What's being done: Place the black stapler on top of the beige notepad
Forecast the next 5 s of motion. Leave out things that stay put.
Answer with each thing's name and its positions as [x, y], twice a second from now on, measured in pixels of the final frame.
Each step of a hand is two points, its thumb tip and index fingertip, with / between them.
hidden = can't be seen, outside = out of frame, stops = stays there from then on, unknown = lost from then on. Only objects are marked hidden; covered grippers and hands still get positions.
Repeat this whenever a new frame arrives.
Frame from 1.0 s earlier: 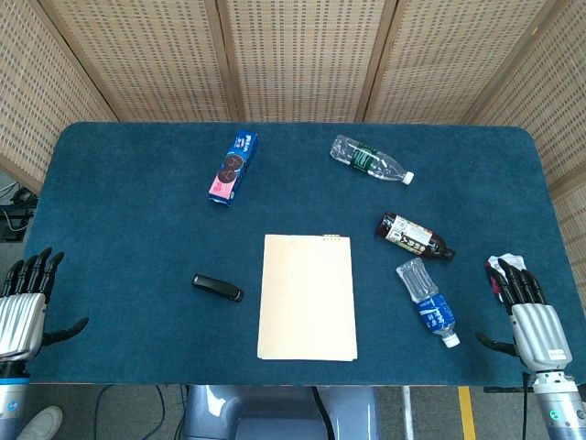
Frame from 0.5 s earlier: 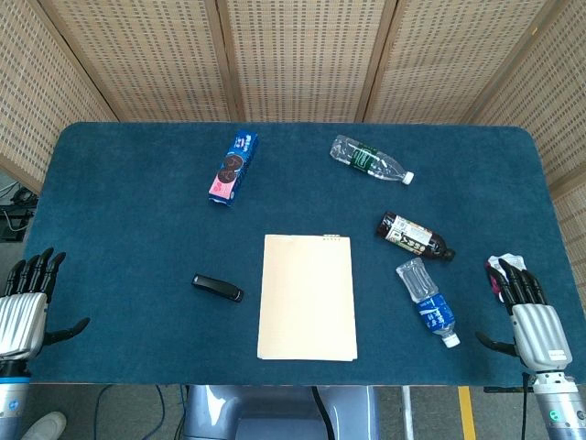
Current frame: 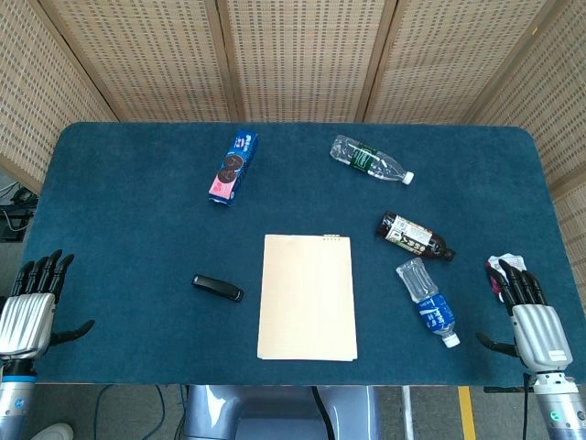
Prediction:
black stapler: [218, 288] [218, 288] [218, 288] [218, 288] [218, 288] [221, 286] [236, 283] [274, 290] [301, 305] stops
left robot hand: [94, 321]/[73, 255] [126, 304]/[121, 250] [166, 301]/[167, 257] [198, 300]/[204, 264] [214, 303]/[221, 270] [223, 304]/[232, 274] [237, 299]/[248, 274] [277, 303]/[290, 282] [307, 317]/[320, 299] [311, 319]/[323, 298] [316, 315]/[333, 285]
right robot hand: [476, 334]/[487, 268] [476, 335]/[488, 268] [480, 332]/[495, 265] [483, 331]/[500, 264] [485, 331]/[503, 263] [487, 330]/[507, 262] [489, 329]/[510, 261] [494, 327]/[518, 260] [501, 324]/[529, 256] stops

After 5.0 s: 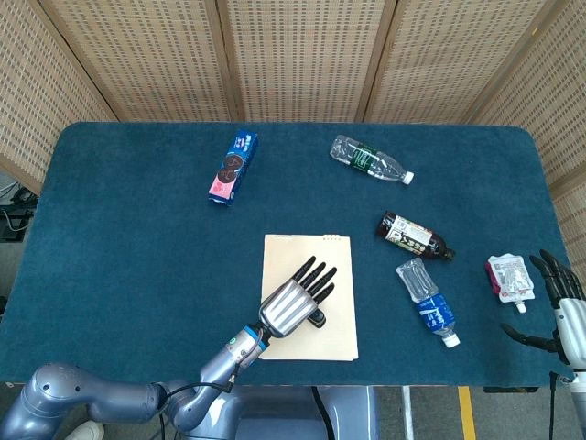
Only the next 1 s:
left robot hand: [316, 315]/[333, 285] [256, 293]/[283, 243] [148, 299]/[148, 234]
right robot hand: [501, 324]/[530, 256] [500, 324]/[527, 257] [491, 327]/[513, 260]

